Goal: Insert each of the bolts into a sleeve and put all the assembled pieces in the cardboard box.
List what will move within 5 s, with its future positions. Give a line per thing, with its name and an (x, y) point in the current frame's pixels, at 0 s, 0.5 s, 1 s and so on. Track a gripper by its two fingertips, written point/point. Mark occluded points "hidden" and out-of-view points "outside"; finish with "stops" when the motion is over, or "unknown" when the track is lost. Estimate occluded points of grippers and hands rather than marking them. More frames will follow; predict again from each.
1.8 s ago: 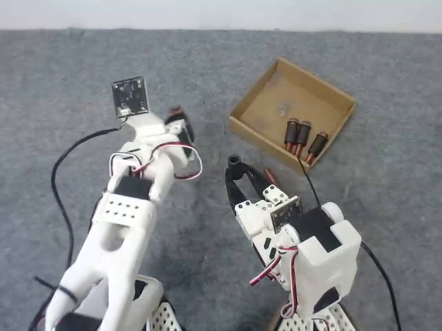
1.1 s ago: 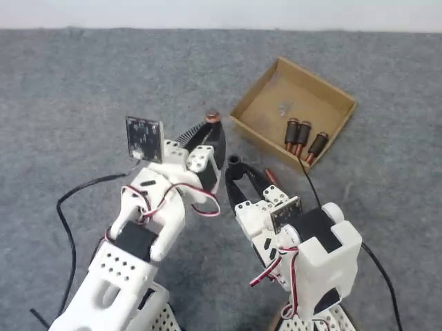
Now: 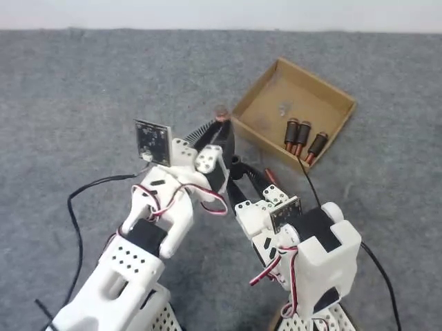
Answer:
copper bolt: (227, 132) (233, 140) (233, 149) (233, 157) (233, 166) (235, 170) (235, 172) (235, 172) (235, 172) (235, 172) (262, 144)
black sleeve: (235, 166) (235, 166) (235, 167) (235, 167) (234, 168) (235, 168) (235, 168) (235, 168) (235, 168) (235, 168) (262, 142)
left gripper: (216, 119)/(229, 121) (222, 126)/(235, 128) (222, 136)/(235, 138) (222, 146)/(234, 148) (222, 155)/(234, 157) (223, 155)/(243, 161) (223, 153)/(250, 161) (210, 148)/(230, 152) (189, 141)/(196, 142) (177, 177)/(183, 177) (168, 187)/(174, 187)
right gripper: (228, 170)/(242, 165) (228, 170)/(242, 165) (227, 171)/(242, 165) (227, 171)/(241, 166) (227, 172)/(241, 166) (227, 171)/(242, 166) (228, 170)/(242, 165) (228, 170)/(242, 165) (228, 170)/(242, 165) (228, 170)/(242, 165) (254, 145)/(270, 141)

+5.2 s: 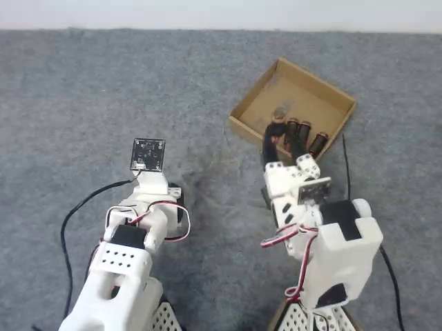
copper bolt: (277, 128) (294, 102) (293, 100) (292, 97) hidden hidden hidden hidden (280, 134) hidden hidden
black sleeve: (278, 126) (293, 96) (293, 94) (292, 91) hidden hidden hidden hidden (279, 129) hidden hidden
right gripper: (269, 128)/(285, 126) (285, 94)/(300, 93) (284, 95)/(300, 94) (284, 96)/(300, 94) (284, 103)/(300, 103) (284, 113)/(300, 113) (283, 121)/(302, 122) (282, 130)/(303, 130) (281, 139)/(304, 139) (275, 175)/(299, 173) (269, 198)/(291, 195)

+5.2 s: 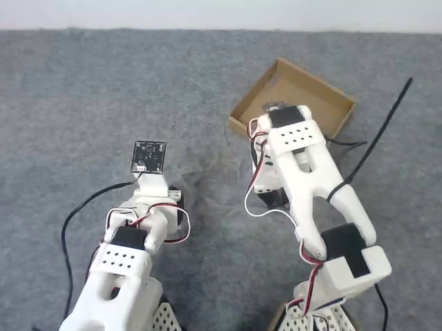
left gripper: (167, 190)/(173, 190) (167, 190)/(173, 190) (167, 190)/(173, 190) (167, 190)/(173, 190) (167, 190)/(173, 190) (167, 190)/(173, 190) (167, 190)/(173, 190) (167, 190)/(173, 190) (173, 183)/(180, 183) (207, 165)/(213, 168) (242, 167)/(252, 170)
right gripper: (267, 203)/(288, 198) (265, 208)/(287, 202) (264, 205)/(282, 199) (263, 202)/(279, 197) (267, 200)/(282, 195) (281, 199)/(297, 195) (308, 203)/(324, 203) (340, 212)/(355, 216) (347, 210)/(363, 214) stops

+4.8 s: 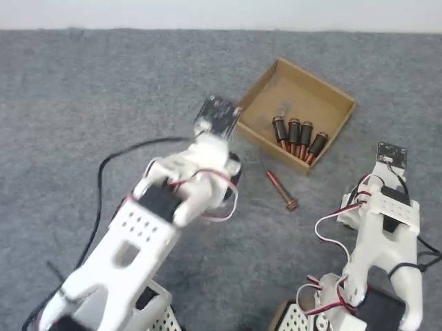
copper bolt: (282, 190) (282, 190) (282, 190) (282, 190) (267, 195) (257, 193) hidden hidden hidden (241, 188) (241, 188)
left gripper: (228, 157)/(234, 160) (264, 182)/(278, 185) (268, 187)/(287, 187) (270, 192)/(293, 191) (265, 193)/(280, 196) (251, 188)/(263, 198) (251, 188)/(263, 203) (251, 191)/(264, 206) (243, 190)/(257, 199) (234, 188)/(249, 192) (232, 189)/(248, 191)

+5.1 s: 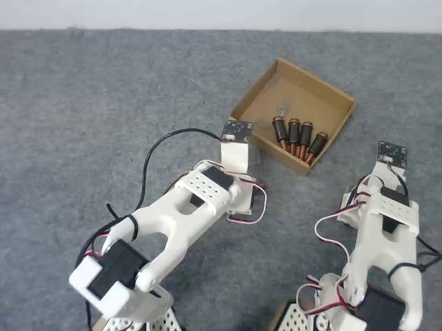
copper bolt: (241, 188) (240, 188) (240, 183) (242, 174) (244, 174) (243, 173) (234, 178) (225, 185) stops
left gripper: (232, 190)/(248, 192) (223, 192)/(239, 194) (218, 180)/(233, 179) (214, 167)/(230, 162) (226, 172)/(244, 165) (226, 173)/(244, 165) (221, 171)/(236, 166) (219, 172)/(232, 171) (216, 172)/(234, 173) (217, 170)/(235, 171) (219, 168)/(233, 169)

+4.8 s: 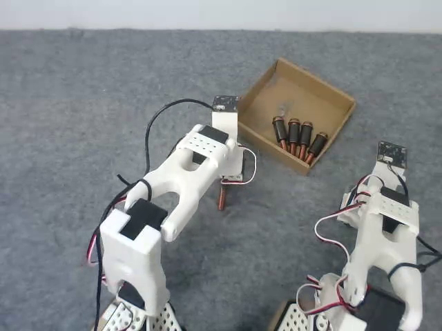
copper bolt: (224, 186) (223, 185) (200, 182) (177, 179) (158, 174) (159, 172) stops
black sleeve: hidden hidden hidden hidden (364, 117) (330, 105) (296, 93) (267, 134) (247, 171) (258, 182) (262, 184)
left gripper: (219, 168)/(235, 170) (218, 168)/(231, 169) (193, 166)/(205, 165) (167, 164)/(179, 161) (147, 161)/(159, 157) (148, 158)/(160, 154) stops
right gripper: (347, 210)/(363, 214) (347, 210)/(363, 214) (351, 180)/(366, 184) (354, 150)/(370, 153) (356, 117)/(372, 119) (321, 105)/(338, 106) (287, 93)/(304, 92) (256, 128)/(274, 122) (232, 156)/(245, 148) (238, 157)/(243, 154) (248, 155)/(254, 153)

